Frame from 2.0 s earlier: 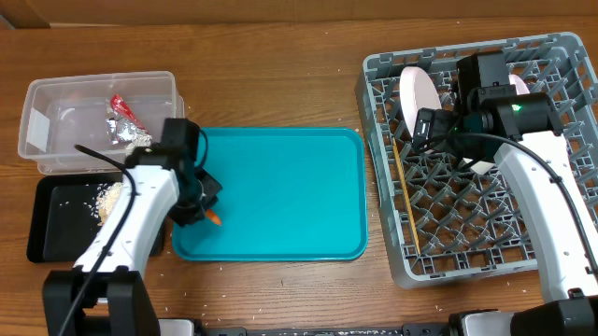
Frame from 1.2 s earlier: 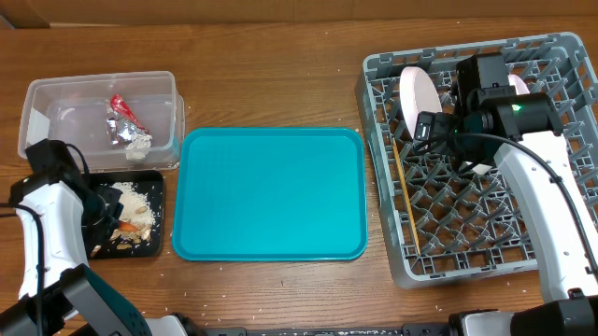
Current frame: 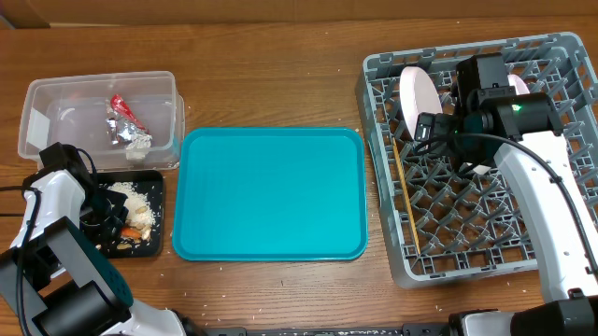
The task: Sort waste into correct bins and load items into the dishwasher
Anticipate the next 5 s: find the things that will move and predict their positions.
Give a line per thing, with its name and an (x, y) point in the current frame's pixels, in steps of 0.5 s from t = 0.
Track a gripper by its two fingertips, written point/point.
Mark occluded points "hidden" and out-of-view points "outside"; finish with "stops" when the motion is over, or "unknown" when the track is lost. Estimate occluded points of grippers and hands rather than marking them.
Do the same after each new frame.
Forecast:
robot's left gripper: (118, 234)/(121, 229) (118, 240)/(126, 223) (119, 207)/(128, 191) (186, 181)/(222, 163) (211, 178)/(256, 170) (182, 207)/(233, 198) (169, 204)/(222, 198) (150, 230)/(207, 228) (153, 250)/(209, 247) stops
robot's right gripper: (417, 146)/(468, 153) (417, 146)/(468, 153) (417, 146)/(468, 153) (395, 146)/(442, 150) (366, 144)/(405, 139) (388, 170)/(433, 171) (407, 155)/(459, 156) (441, 167)/(501, 168) (440, 166)/(500, 167) (440, 167)/(501, 168) (444, 199)/(502, 197)

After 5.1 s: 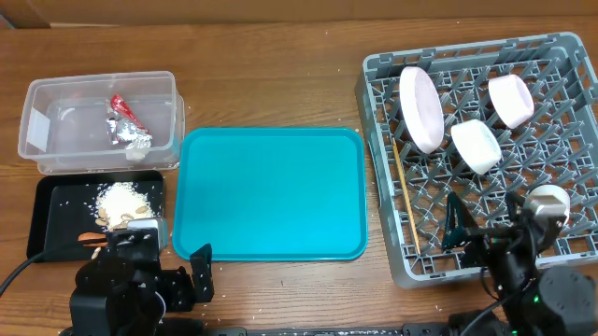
robot's left gripper: (153, 251)/(209, 248) (153, 251)/(209, 248) (153, 251)/(209, 248) (153, 251)/(209, 248) (153, 251)/(209, 248) (153, 250)/(209, 247) (165, 210)/(215, 208) (152, 190)/(205, 188) (161, 199)/(211, 196) stops
robot's right gripper: (442, 199)/(499, 196) (433, 186)/(486, 181) (421, 193)/(471, 189) stops

